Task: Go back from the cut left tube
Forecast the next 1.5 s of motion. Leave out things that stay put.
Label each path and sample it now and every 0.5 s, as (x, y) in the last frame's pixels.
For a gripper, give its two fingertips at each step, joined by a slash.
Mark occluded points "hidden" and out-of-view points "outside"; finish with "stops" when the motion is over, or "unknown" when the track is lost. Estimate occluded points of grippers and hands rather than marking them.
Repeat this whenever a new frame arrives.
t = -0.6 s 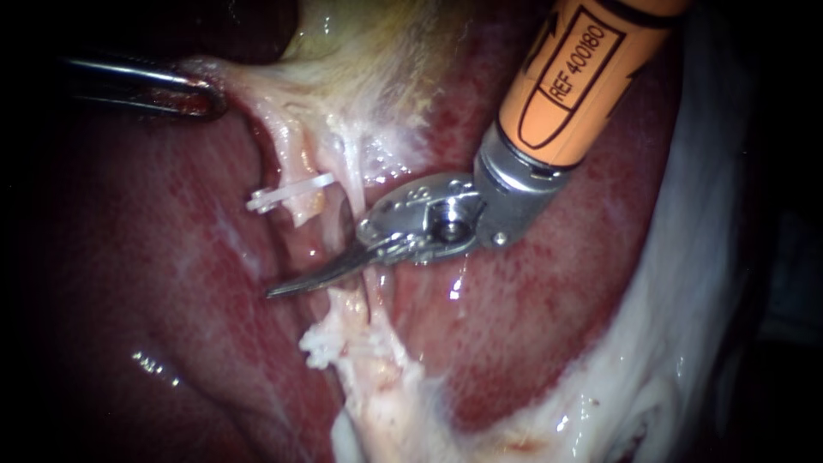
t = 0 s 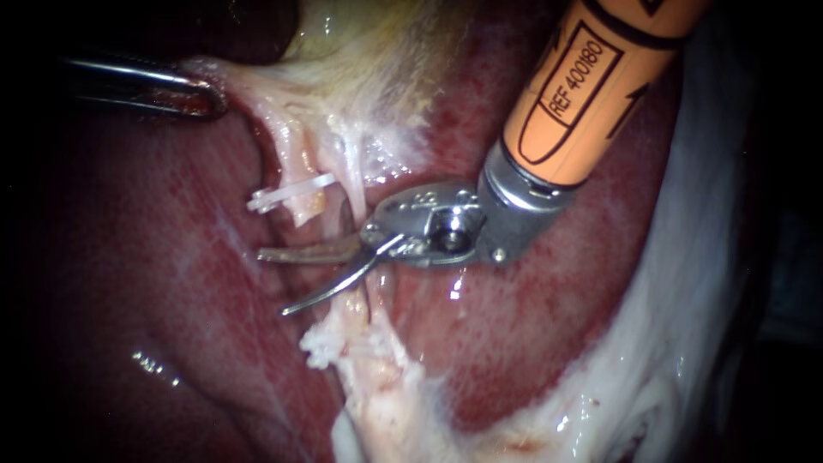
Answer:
gallbladder with clipped duct: (341, 85) (343, 85) (355, 90) (364, 94)
left grasper: (221, 105)/(219, 91) (222, 108)/(220, 94) (237, 119)/(235, 105) (249, 129)/(247, 114)
right scissors gripper: (259, 256)/(282, 314) (377, 265)/(395, 337) (461, 244)/(473, 319) (529, 228)/(536, 305)

